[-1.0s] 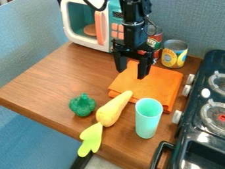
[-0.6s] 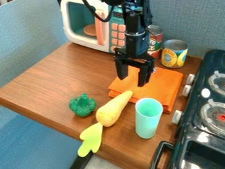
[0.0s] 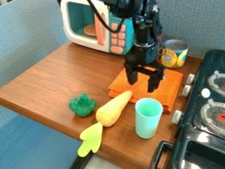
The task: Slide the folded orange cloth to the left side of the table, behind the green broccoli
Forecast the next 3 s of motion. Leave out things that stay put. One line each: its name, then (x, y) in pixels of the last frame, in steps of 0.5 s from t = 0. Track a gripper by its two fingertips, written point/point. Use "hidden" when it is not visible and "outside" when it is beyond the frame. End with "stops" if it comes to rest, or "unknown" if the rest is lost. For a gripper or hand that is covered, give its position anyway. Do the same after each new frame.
folded orange cloth: (147, 86) (147, 86) (133, 84) (106, 77) (93, 71) (77, 70) (68, 72)
plush carrot with green leaves: (105, 121) (105, 121) (104, 123) (103, 128) stops
black robot gripper: (132, 84)/(150, 92) (130, 87)/(148, 95) (115, 86)/(134, 93) (91, 77)/(110, 85) (76, 70)/(94, 78) (55, 70)/(73, 78) (49, 72)/(67, 78)

